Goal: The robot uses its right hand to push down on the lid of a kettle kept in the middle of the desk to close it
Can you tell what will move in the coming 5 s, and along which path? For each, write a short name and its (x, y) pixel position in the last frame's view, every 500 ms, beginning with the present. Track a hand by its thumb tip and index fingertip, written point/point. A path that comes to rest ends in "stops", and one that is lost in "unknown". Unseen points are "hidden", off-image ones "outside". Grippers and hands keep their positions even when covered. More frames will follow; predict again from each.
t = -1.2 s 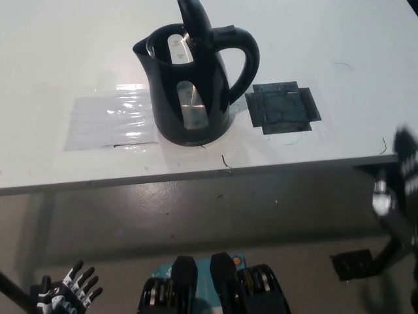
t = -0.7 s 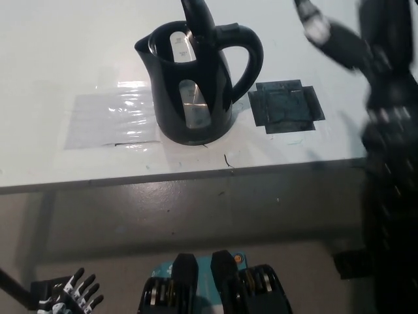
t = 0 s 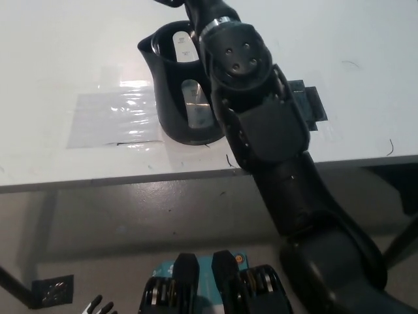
black kettle lid: (201, 14) (198, 14) (198, 14) (198, 14) (179, 31) (176, 32) (175, 36) (174, 41) (175, 40) (179, 38) (179, 40)
left robot hand: (64, 313)/(101, 296) (65, 313)/(101, 294) (63, 313)/(100, 295) (64, 313)/(101, 294) (62, 313)/(103, 291) (85, 312)/(127, 290) (95, 310)/(138, 288) (91, 308)/(134, 285) (88, 308)/(132, 284) (82, 309)/(127, 285) (62, 302)/(103, 281)
right robot hand: outside outside outside outside (144, 18)/(191, 0) (143, 7)/(182, 0) (146, 1)/(180, 0) (161, 11)/(191, 0) (176, 37)/(201, 0) (236, 78)/(259, 24) (336, 182)/(358, 130)

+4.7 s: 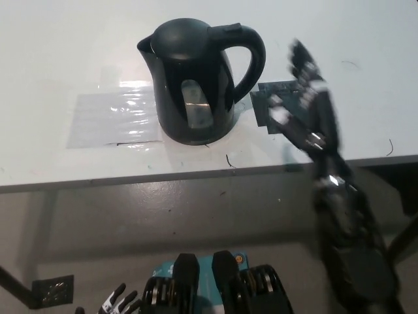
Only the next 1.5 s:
left robot hand: (80, 308)/(124, 285) (51, 298)/(89, 279) (43, 286)/(78, 268) (35, 285)/(80, 259)
right robot hand: (272, 96)/(297, 41) (378, 239)/(398, 190) (366, 243)/(387, 206) (375, 226)/(391, 192)

